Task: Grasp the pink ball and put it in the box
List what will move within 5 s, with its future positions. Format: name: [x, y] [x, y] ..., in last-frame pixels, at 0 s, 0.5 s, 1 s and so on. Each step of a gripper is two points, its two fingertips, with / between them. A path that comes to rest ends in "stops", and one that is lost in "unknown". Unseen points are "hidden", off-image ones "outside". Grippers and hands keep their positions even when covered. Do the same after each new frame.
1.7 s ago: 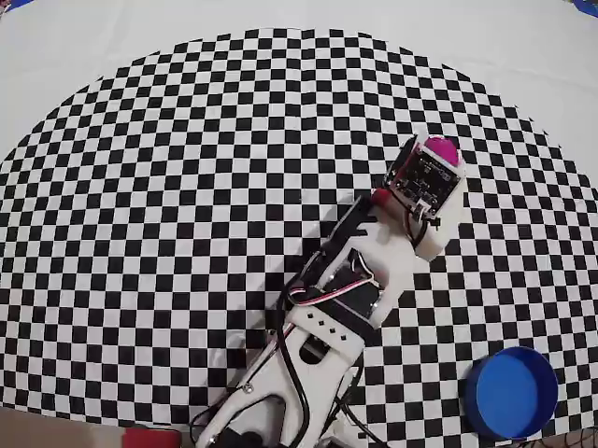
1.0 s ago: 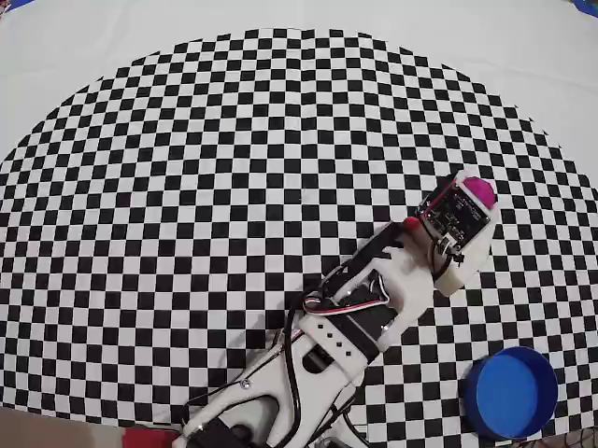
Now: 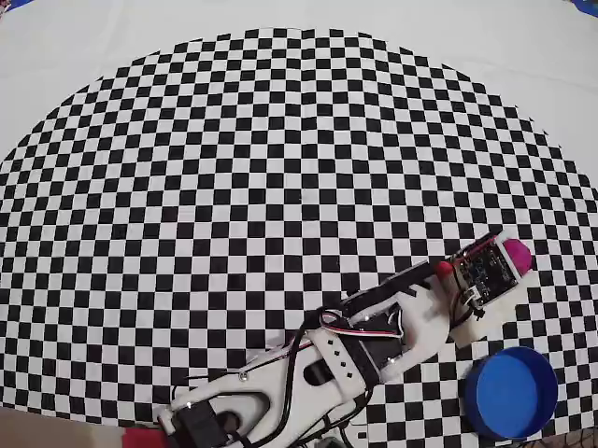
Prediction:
pink ball: [514, 258] [525, 283] [537, 308] [541, 330] [544, 353] [547, 373] [541, 380] [536, 383] hidden hidden hidden
gripper: [566, 233]/[553, 213] [583, 265]/[573, 244] [595, 295]/[588, 273] outside/[595, 302] outside outside [596, 378]/[596, 357] [591, 383]/[591, 362] [587, 386]/[588, 365] [582, 388]/[582, 369] [576, 391]/[576, 371]

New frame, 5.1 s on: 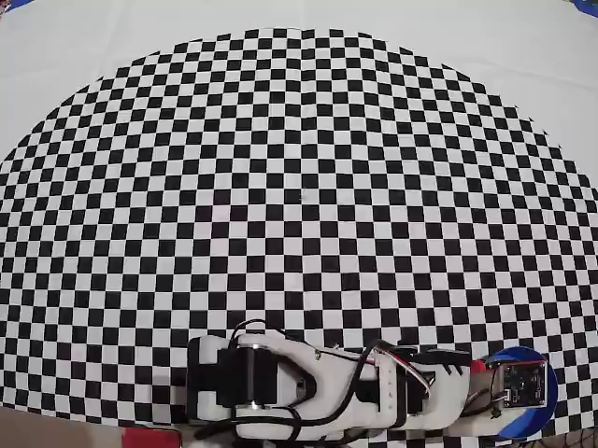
gripper: [575, 391]/[575, 372] [579, 390]/[579, 371] [580, 390]/[580, 371] [581, 390]/[581, 371] [582, 389]/[581, 341] [592, 385]/[591, 336] outside outside [554, 191]/[554, 190] [417, 114]/[417, 114] [333, 142]/[333, 142]

